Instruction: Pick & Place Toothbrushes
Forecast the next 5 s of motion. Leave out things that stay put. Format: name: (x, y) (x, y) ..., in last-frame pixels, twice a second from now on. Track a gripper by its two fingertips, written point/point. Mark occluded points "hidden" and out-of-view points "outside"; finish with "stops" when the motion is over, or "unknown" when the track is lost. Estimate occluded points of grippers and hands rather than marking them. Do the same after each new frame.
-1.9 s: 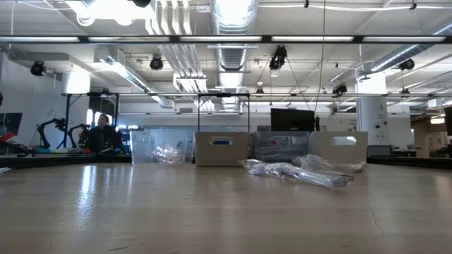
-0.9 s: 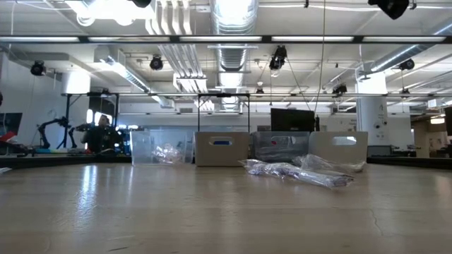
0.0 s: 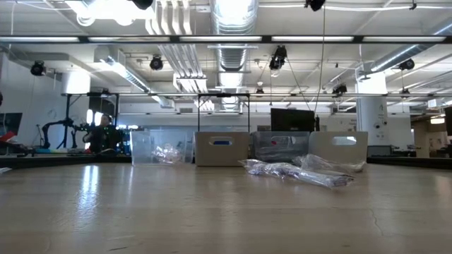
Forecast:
plastic-wrapped dark toothbrush: (329, 164) (329, 164) (329, 164) (329, 164) (329, 164) (329, 165) (328, 165) (328, 166) (331, 167) (335, 149) (322, 63)
robot's right gripper: outside outside (319, 10)/(319, 10) (357, 58)/(355, 59) (361, 88)/(347, 94) (363, 147)/(346, 149) (367, 176)/(349, 174) (354, 163)/(338, 161) (353, 180)/(335, 177) (348, 171)/(346, 171) (328, 70)/(327, 70)

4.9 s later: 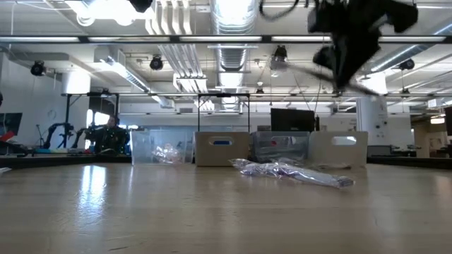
plastic-wrapped dark toothbrush: (327, 78) (302, 2) hidden hidden hidden hidden hidden hidden hidden hidden (244, 4)
robot's right gripper: (341, 95)/(340, 96) outside/(288, 0) outside outside outside outside outside outside outside outside outside

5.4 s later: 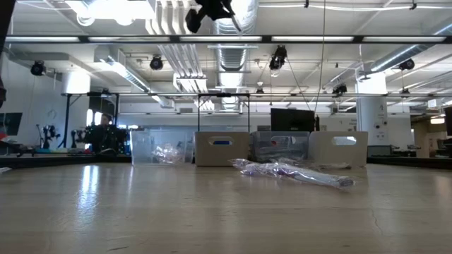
plastic-wrapped dark toothbrush: (230, 14) (225, 44) (222, 76) (219, 107) (218, 130) (219, 140) (219, 145) stops
robot's left gripper: (231, 15)/(232, 13) (222, 44)/(224, 43) (220, 82)/(221, 82) (221, 114)/(223, 113) (220, 135)/(221, 135) (216, 138)/(221, 135) (219, 126)/(230, 119) (237, 45)/(247, 31) outside outside outside
robot's right gripper: outside outside outside outside outside (295, 13)/(291, 21) (282, 53)/(274, 59) (288, 29)/(278, 40) (274, 14)/(267, 25) outside outside

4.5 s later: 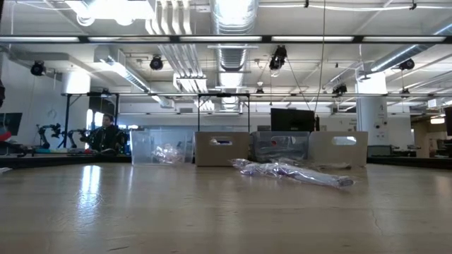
plastic-wrapped green and white toothbrush: (2, 171) (2, 171) (2, 171) (2, 171) (2, 171) (2, 171) (2, 171) (2, 171) (5, 174) (14, 151) (86, 55)
robot's left gripper: outside outside outside outside (103, 8)/outside (53, 73)/(0, 55) (25, 118)/outside (22, 165)/outside (12, 186)/outside (1, 174)/outside (59, 99)/(56, 98)

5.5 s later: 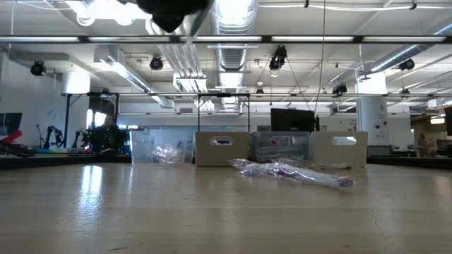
plastic-wrapped green and white toothbrush: (198, 14) hidden hidden hidden hidden hidden hidden hidden hidden (342, 7) (331, 49)
robot's left gripper: (204, 9)/(204, 8) outside outside outside outside outside outside outside outside outside (210, 1)/outside
robot's right gripper: outside outside outside outside outside outside outside outside outside (332, 4)/(332, 5) (331, 49)/(331, 49)

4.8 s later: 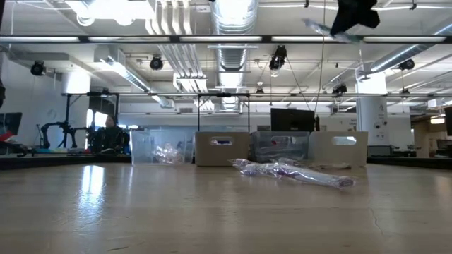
plastic-wrapped green and white toothbrush: (331, 32) (330, 71) (326, 99) (323, 119) (327, 136) hidden hidden hidden hidden hidden hidden
robot's left gripper: (212, 1)/outside (201, 2)/outside (188, 0)/outside (182, 4)/outside (182, 4)/outside (182, 5)/outside (182, 5)/outside (182, 5)/outside (182, 9)/outside (185, 14)/(192, 6) (197, 30)/(198, 27)
robot's right gripper: (331, 34)/(332, 34) (332, 74)/(333, 75) (327, 100)/(327, 101) (326, 119)/(326, 120) (329, 134)/(330, 135) (329, 142)/(331, 143) (325, 139)/(330, 141) (313, 102)/(319, 104) (326, 62)/(328, 64) (337, 31)/(337, 31) outside

